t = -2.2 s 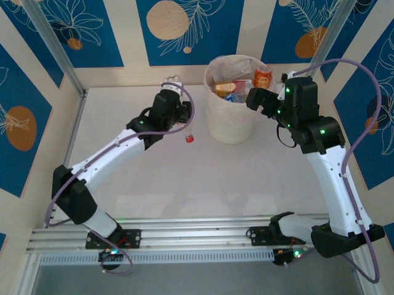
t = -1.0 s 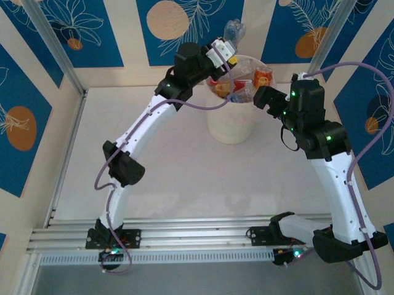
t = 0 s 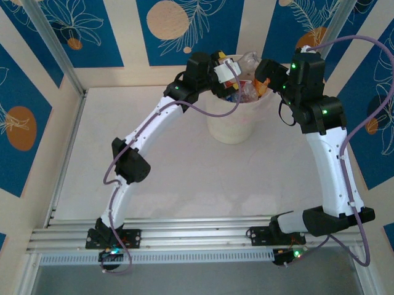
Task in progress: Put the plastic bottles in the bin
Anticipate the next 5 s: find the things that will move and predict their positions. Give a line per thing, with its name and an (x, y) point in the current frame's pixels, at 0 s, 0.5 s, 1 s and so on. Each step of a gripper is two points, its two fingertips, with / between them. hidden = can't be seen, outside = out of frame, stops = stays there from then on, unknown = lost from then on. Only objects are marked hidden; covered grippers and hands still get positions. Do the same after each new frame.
clear bottle with red cap: (236, 73) (236, 76) (236, 80) (235, 80) (235, 80) (235, 79) (235, 79) (235, 79) (235, 78) (235, 76) (235, 74)
clear bottle with blue label: (243, 94) (244, 95) (244, 96) (243, 97) (242, 98) (241, 98) (241, 98) (241, 98) (240, 96) (236, 91) (232, 86)
robot's left gripper: (227, 59)/(237, 83) (231, 62)/(241, 87) (233, 61)/(240, 77) (218, 55)/(229, 65) (213, 63)/(224, 70) (212, 62)/(225, 71) (207, 58)/(228, 68) (208, 53)/(218, 55) (213, 61)/(220, 62) (209, 57)/(217, 57) (208, 58)/(221, 59)
robot's right gripper: (265, 66)/(290, 79) (262, 66)/(287, 79) (255, 74)/(279, 85) (255, 74)/(280, 85) (253, 78)/(277, 89) (251, 79)/(275, 90) (250, 80)/(274, 90) (250, 81)/(274, 91) (251, 82)/(275, 93) (250, 83)/(274, 93) (247, 85)/(270, 95)

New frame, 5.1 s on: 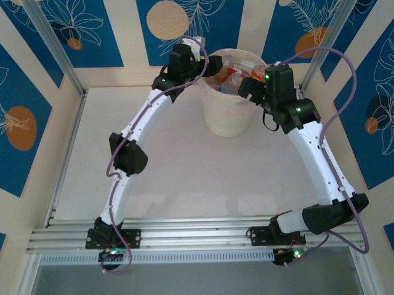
robot's left gripper: (206, 59)/(221, 59) (181, 48)/(204, 49) (125, 111)/(151, 110) (103, 145)/(129, 143) (98, 152)/(122, 148) (105, 151)/(127, 149) (116, 142)/(137, 143) (120, 139)/(141, 141) stops
robot's right gripper: (246, 85)/(270, 95) (254, 102)/(279, 110) (255, 138)/(280, 142) (251, 148)/(275, 148) (254, 144)/(277, 143) (253, 142)/(275, 142) (251, 141)/(272, 140) (248, 140)/(268, 138) stops

